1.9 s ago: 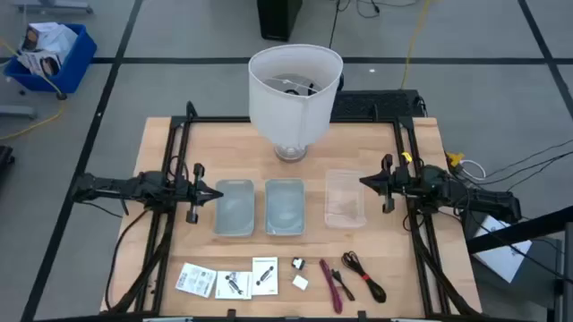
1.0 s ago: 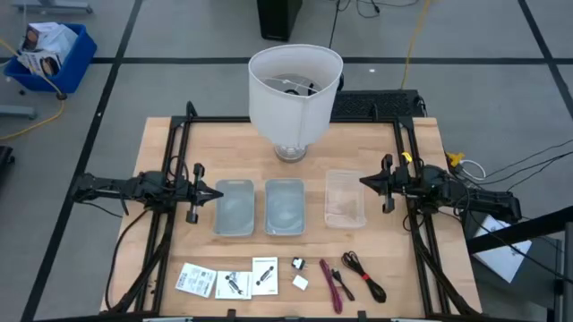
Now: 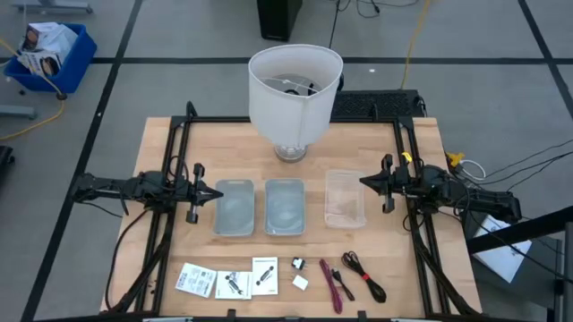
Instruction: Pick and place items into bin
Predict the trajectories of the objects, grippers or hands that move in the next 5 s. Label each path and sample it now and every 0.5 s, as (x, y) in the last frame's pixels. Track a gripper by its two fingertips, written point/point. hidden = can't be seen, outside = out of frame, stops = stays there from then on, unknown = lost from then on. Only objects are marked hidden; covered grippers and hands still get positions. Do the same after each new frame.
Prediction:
robot's right gripper: (359, 182)/(359, 182) (359, 182)/(359, 182) (359, 182)/(359, 182) (359, 182)/(359, 182) (359, 182)/(359, 182) (362, 177)/(362, 177) (360, 192)/(359, 189) (362, 241)/(362, 232) (367, 276)/(374, 258) (363, 273)/(373, 258) (364, 276)/(372, 263)

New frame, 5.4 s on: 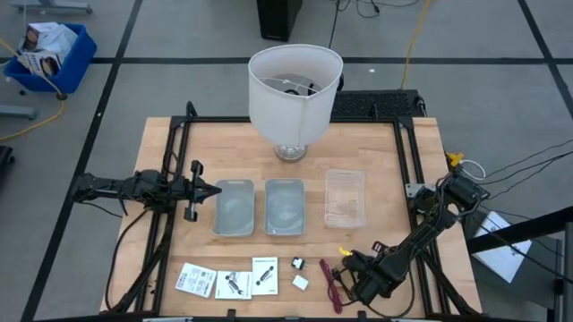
black cable with red tie: (362, 276) (357, 221) (349, 196) (345, 196) (345, 198) stops
robot's right gripper: (367, 271)/(368, 269) (349, 227)/(350, 225) (337, 192)/(339, 190) (342, 193)/(344, 191) (344, 196)/(346, 195) (343, 197)/(347, 194) (337, 190)/(342, 185) (342, 218)/(343, 217) (337, 269)/(337, 269) (342, 290)/(343, 284) (339, 285)/(342, 275)

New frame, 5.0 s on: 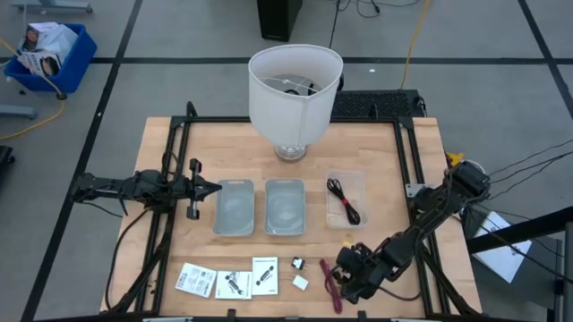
short black cable: (343, 285) (343, 285) (343, 278) (345, 264) hidden hidden hidden hidden hidden (348, 198) (348, 198)
robot's right gripper: (339, 284)/(342, 274) (343, 288)/(346, 280) (344, 283)/(345, 283) (344, 221)/(344, 221) (343, 198)/(343, 198) (347, 198)/(347, 197) (345, 199)/(350, 192) (343, 204)/(345, 198) (343, 206)/(343, 205) (336, 224)/(336, 223) (330, 253)/(330, 252)

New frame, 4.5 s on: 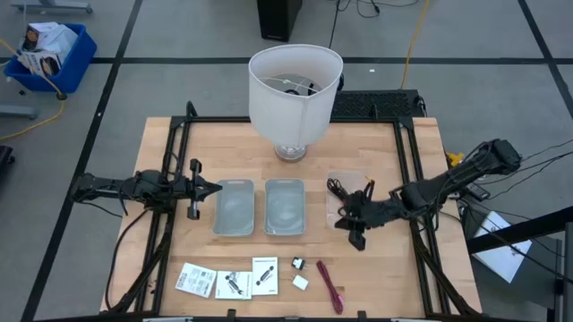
maroon cable: (330, 287) (330, 287) (330, 287) (330, 287) (330, 287) (334, 283) (337, 262) (346, 213) (347, 196) stops
robot's right gripper: (336, 226)/(336, 225) (329, 255)/(329, 254) (322, 279)/(324, 275) (323, 283)/(330, 270) (326, 282)/(333, 271) (335, 275)/(339, 269) (335, 273)/(335, 273) (335, 205)/(336, 204) (340, 187)/(340, 186) (341, 191)/(341, 191) (337, 193)/(341, 188)

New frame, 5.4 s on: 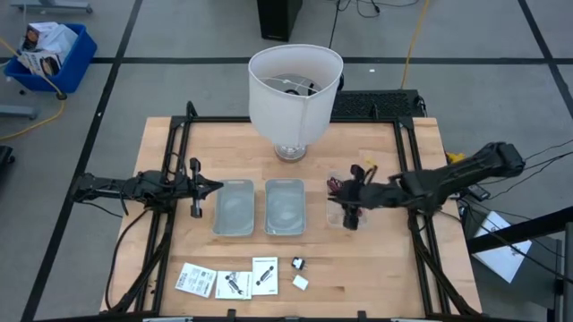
robot's left gripper: (223, 184)/(223, 185) (223, 183)/(223, 185) (225, 187)/(225, 187) (251, 198)/(251, 198) (291, 240)/(291, 242) (309, 264)/(305, 277) (304, 261)/(299, 274) (303, 258)/(297, 271) (302, 260)/(296, 273) (301, 264)/(297, 272) (303, 240)/(300, 249)
robot's right gripper: (329, 196)/(329, 194) (336, 198)/(336, 198) (345, 196)/(345, 196) (347, 191)/(347, 191) (348, 186)/(348, 186) stops

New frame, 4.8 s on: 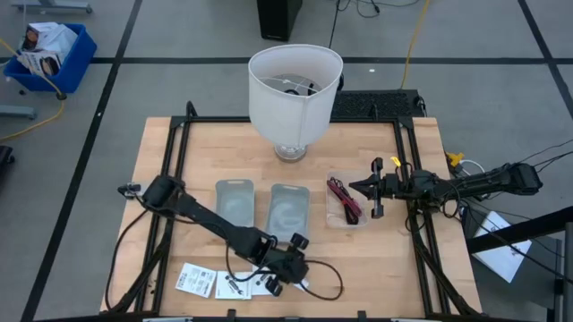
robot's left gripper: (306, 264)/(302, 272) (292, 215)/(290, 223) (293, 206)/(291, 214) (293, 208)/(291, 218) (292, 209)/(291, 213) (270, 209)/(270, 210) (255, 203)/(255, 204) (254, 204)/(254, 205) (253, 205)/(253, 206) (251, 201)/(251, 203) (249, 201)/(249, 204)
robot's right gripper: (349, 184)/(349, 184) (349, 184)/(349, 184) (349, 183)/(349, 183) (349, 184)/(349, 184) (348, 184)/(348, 184) (346, 199)/(346, 199) (334, 245)/(333, 244) (315, 285)/(314, 270) (299, 291)/(301, 277) (298, 293)/(301, 280) (302, 290)/(304, 277)

